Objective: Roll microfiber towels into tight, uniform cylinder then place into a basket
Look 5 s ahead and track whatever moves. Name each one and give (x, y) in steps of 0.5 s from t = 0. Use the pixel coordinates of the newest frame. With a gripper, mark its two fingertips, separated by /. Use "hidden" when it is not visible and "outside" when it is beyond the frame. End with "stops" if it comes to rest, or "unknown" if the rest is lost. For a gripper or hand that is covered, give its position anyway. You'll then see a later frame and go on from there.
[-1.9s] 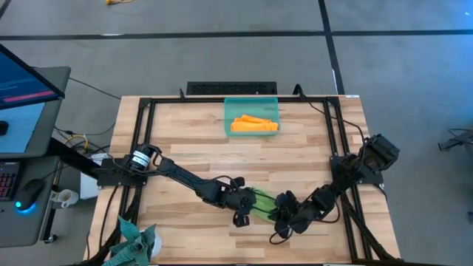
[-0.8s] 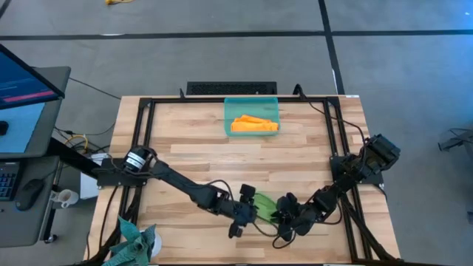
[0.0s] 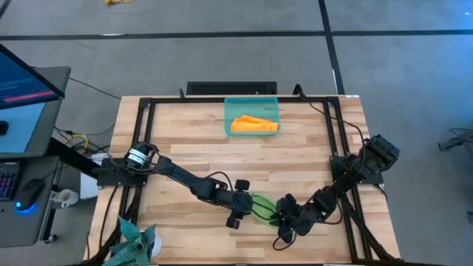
green microfiber towel: (265, 209) (264, 209) (264, 208) (264, 208) (264, 210) (264, 214) (264, 217) (263, 219) (260, 219) stops
robot's left gripper: (252, 205)/(250, 213) (252, 209)/(249, 216) (255, 203)/(252, 210) (251, 207)/(249, 213) (249, 216)/(248, 217) (248, 222)/(248, 223) (249, 220)/(249, 221) (249, 221)/(249, 222) (249, 226)/(249, 227) (248, 223)/(249, 224) (247, 222)/(248, 223)
robot's right gripper: (272, 224)/(273, 218) (270, 225)/(272, 217) (270, 225)/(272, 217) (270, 226)/(271, 217) (274, 223)/(274, 217) (281, 223)/(280, 217) (282, 237)/(277, 226) (279, 232)/(275, 219) (280, 229)/(276, 216) (278, 230)/(274, 218) (270, 227)/(268, 214)

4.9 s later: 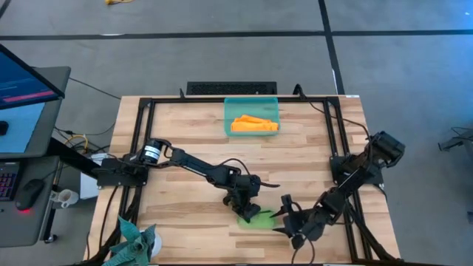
green microfiber towel: (257, 219) (257, 219) (257, 219) (257, 219) (257, 219) (257, 219) (257, 219) (258, 216) (261, 203) (261, 179) (257, 140)
robot's left gripper: (247, 222)/(248, 223) (247, 222)/(248, 223) (247, 221)/(249, 223) (247, 219)/(248, 225) (241, 211)/(242, 219) (246, 220)/(245, 231) (248, 215)/(247, 226) (244, 212)/(244, 223) (245, 211)/(245, 213) (247, 178)/(247, 179) (247, 138)/(247, 140)
robot's right gripper: (272, 229)/(269, 217) (268, 226)/(267, 214) (268, 218)/(268, 215) (269, 218)/(268, 216) (269, 218)/(268, 216) (268, 218)/(268, 215) (268, 217)/(268, 215) (268, 217)/(267, 214) (267, 215)/(267, 213) (264, 184)/(264, 183) (262, 140)/(262, 138)

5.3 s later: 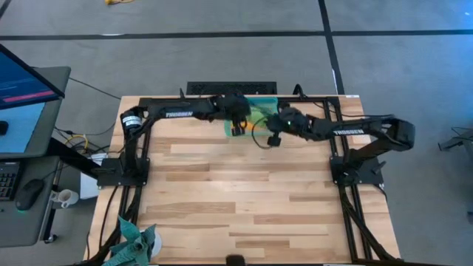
green microfiber towel: (256, 118) (254, 106) (255, 109) (255, 109) (256, 110) (256, 111) (256, 112) (259, 113) stops
robot's left gripper: (247, 115)/(247, 116) (245, 99)/(245, 99) (243, 103)/(243, 104) (239, 97)/(241, 103) (243, 92)/(245, 97) (237, 95)/(239, 100) (234, 95)/(236, 100) (230, 105)/(232, 111) (239, 139)/(239, 144) (218, 154)/(217, 160) (192, 158)/(191, 164)
robot's right gripper: (263, 121)/(263, 120) (259, 105)/(259, 103) (263, 106)/(264, 104) (266, 106)/(266, 105) (266, 109)/(266, 108) (266, 111)/(267, 108) (266, 115)/(267, 106) (270, 114)/(273, 103) (277, 154)/(275, 143) (291, 177)/(285, 165) (309, 166)/(303, 154)

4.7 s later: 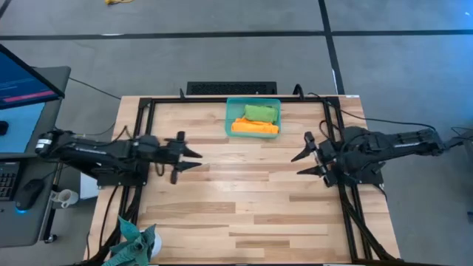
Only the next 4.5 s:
robot's left gripper: (204, 157)/(203, 163) (186, 158)/(185, 164) stops
robot's right gripper: (296, 174)/(290, 161) (313, 167)/(307, 154) (300, 168)/(296, 157) (295, 162)/(293, 151) stops

